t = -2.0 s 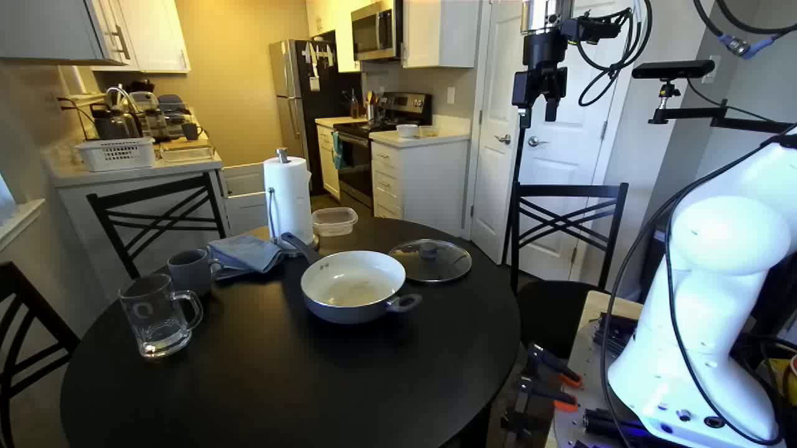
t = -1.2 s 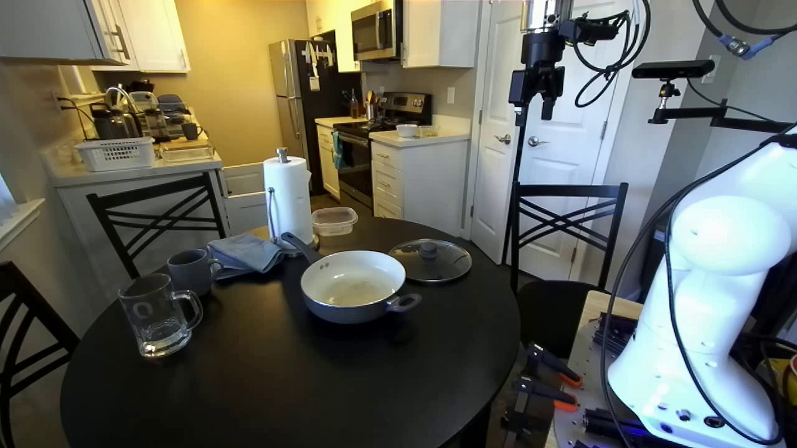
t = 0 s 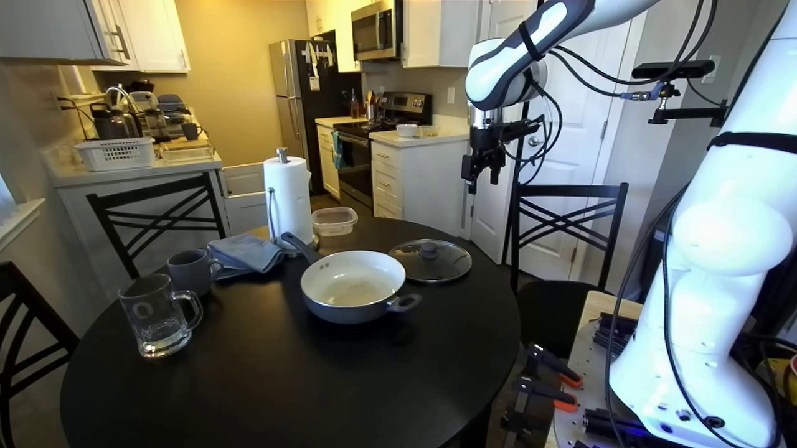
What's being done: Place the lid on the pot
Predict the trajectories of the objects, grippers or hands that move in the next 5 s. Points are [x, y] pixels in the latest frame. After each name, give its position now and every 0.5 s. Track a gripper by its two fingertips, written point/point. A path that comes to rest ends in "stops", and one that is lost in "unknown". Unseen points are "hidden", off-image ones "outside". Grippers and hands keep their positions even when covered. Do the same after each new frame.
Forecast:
gripper: [494, 184]/[473, 193] [491, 183]/[471, 192] [464, 205]/[445, 213] [430, 226]/[409, 230] [432, 234]/[410, 238] [438, 238]/[415, 243] [441, 242]/[417, 248] [447, 242]/[423, 247] [444, 243]/[419, 247] [441, 248]/[417, 252] [440, 249]/[415, 253]

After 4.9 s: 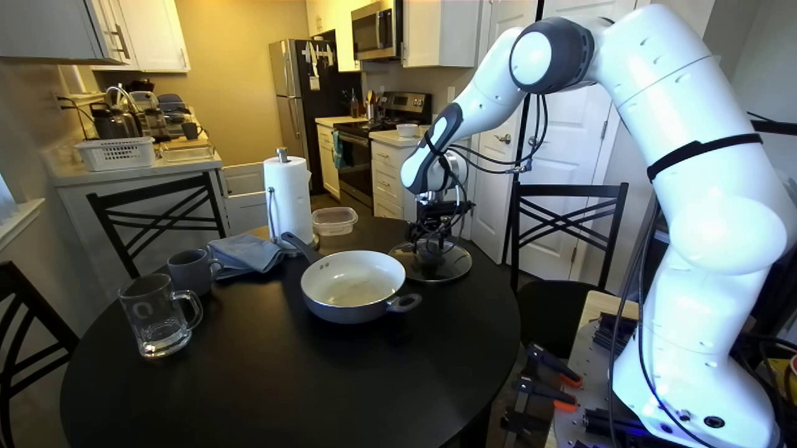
glass lid with gray knob: [430, 260] [428, 260] [427, 260] [427, 260] [427, 260] [427, 260] [427, 260] [427, 260] [427, 260] [423, 249] [426, 236]
gripper: [440, 249]/[416, 253] [437, 250]/[417, 254] [433, 248]/[418, 251] [437, 246]/[414, 250] [440, 248]/[415, 253] [440, 248]/[415, 253] [440, 246]/[416, 251] [437, 250]/[420, 253] [436, 250]/[421, 253] [432, 238]/[417, 243] [432, 223]/[417, 228]

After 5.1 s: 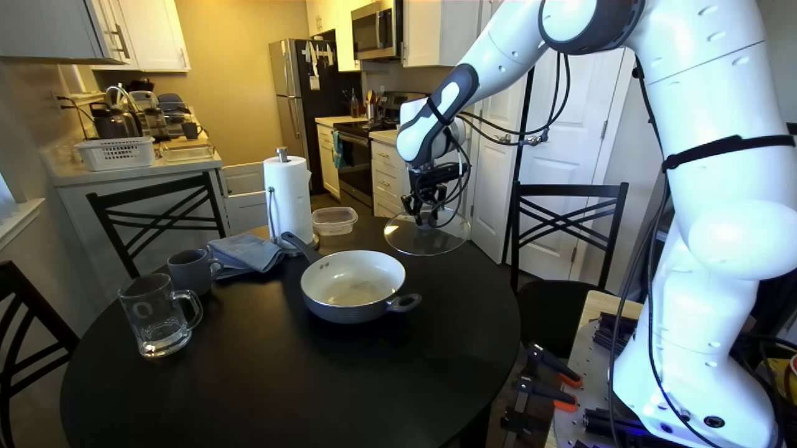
glass lid with gray knob: [427, 233] [417, 235] [406, 237] [387, 240] [373, 250] [365, 262] [357, 269] [351, 273] stops
gripper: [435, 219]/[420, 224] [431, 216]/[416, 222] [415, 221]/[401, 229] [394, 222]/[382, 231] [379, 232]/[369, 241] [371, 246]/[364, 256] [364, 251]/[358, 260] [355, 254]/[350, 263] stops

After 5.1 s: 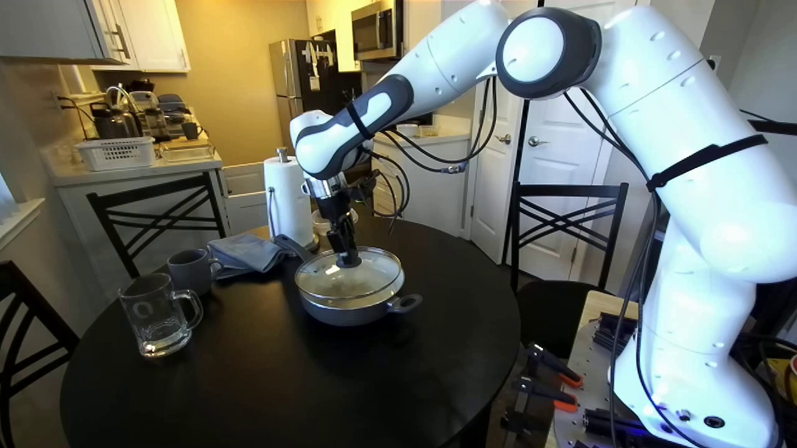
gripper: [354, 253]/[349, 263] [357, 254]/[352, 265] [365, 254]/[357, 269] [364, 244]/[355, 260] [365, 238]/[355, 252] [365, 238]/[355, 252] [341, 241]/[333, 257] [333, 248]/[325, 266] stops

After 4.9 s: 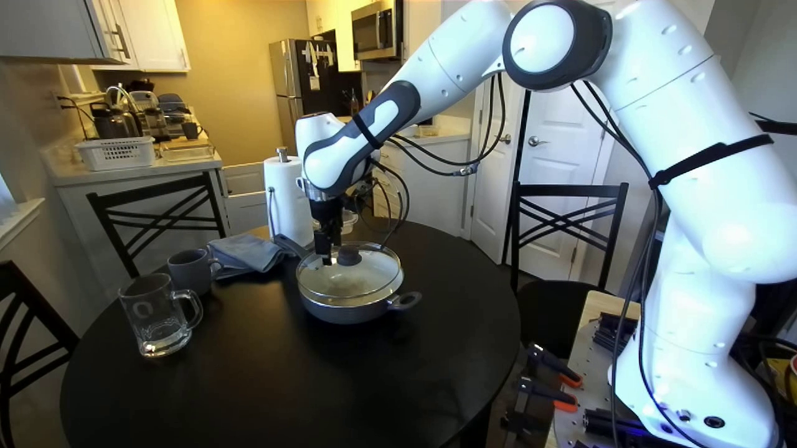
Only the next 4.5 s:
gripper: [338, 246]/[328, 263] [347, 246]/[337, 263] [350, 249]/[344, 260] [351, 251]/[345, 261] [353, 251]/[347, 262] [352, 251]/[346, 260] [352, 257]/[347, 264] [347, 257]/[341, 265] [337, 251]/[326, 263] [334, 246]/[320, 260]

